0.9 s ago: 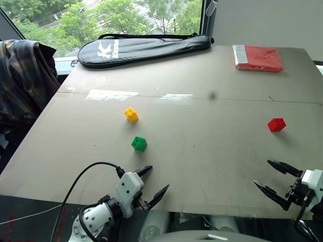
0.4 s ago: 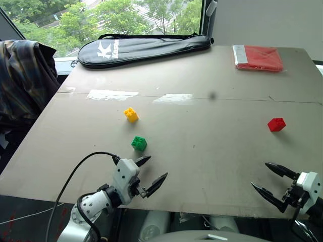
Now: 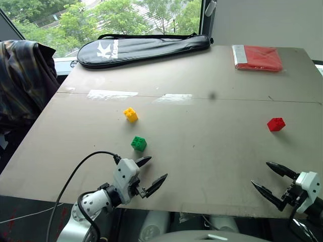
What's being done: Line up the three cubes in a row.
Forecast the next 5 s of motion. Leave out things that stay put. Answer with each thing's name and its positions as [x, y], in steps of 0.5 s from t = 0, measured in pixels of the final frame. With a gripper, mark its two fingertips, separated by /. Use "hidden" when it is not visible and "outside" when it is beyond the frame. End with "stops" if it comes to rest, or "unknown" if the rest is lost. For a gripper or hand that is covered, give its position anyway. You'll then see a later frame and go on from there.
red cube: [277, 125] [277, 125] [275, 124] [264, 129] [253, 135] [245, 140] [245, 143] [245, 144] [247, 145] stops
green cube: [139, 144] [139, 144] hidden hidden hidden hidden hidden [135, 145] [138, 144] [150, 144] [177, 147]
left gripper: [151, 157]/[168, 174] [158, 156]/[171, 177] [177, 130]/[186, 156] [180, 133]/[188, 159] [183, 135]/[190, 161] [185, 137]/[192, 163] [184, 137]/[191, 163] [166, 129]/[177, 150] [137, 134]/[157, 145] [143, 140]/[162, 148] [175, 142]/[186, 152]
right gripper: [266, 162]/[251, 180] [281, 143]/[259, 153] [283, 125]/[266, 124] [271, 129]/[256, 129] [260, 134]/[245, 135] [251, 139]/[235, 140] [253, 140]/[229, 141] [252, 135]/[227, 144] [241, 146]/[226, 166] [239, 152]/[228, 177] [246, 153]/[233, 176]

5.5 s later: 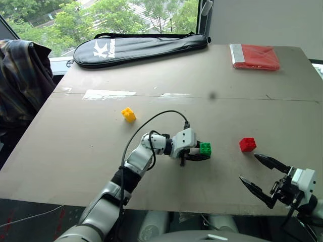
green cube: [205, 150] [213, 145] [213, 144] [213, 143] [219, 144] stops
yellow cube: [129, 115] [126, 115] [125, 116] [123, 116] [130, 114] [130, 114] [130, 113] [152, 126] [177, 137] [190, 141] [192, 142]
left gripper: [206, 145]/[210, 157] [211, 140]/[215, 155] [209, 138]/[212, 156] [206, 136]/[209, 158] [144, 125]/[164, 134] [117, 119]/[136, 118] [121, 109]/[140, 115] [150, 123]/[160, 130] [178, 133]/[183, 143] [192, 135]/[195, 149] [196, 133]/[197, 153]
right gripper: [254, 154]/[239, 176] [259, 159]/[241, 179] [259, 158]/[241, 178] [259, 158]/[241, 178] [244, 150]/[231, 174] [240, 146]/[228, 171] [241, 148]/[228, 173] [243, 148]/[230, 173] [245, 153]/[232, 178] [248, 156]/[233, 181] [247, 155]/[231, 180]

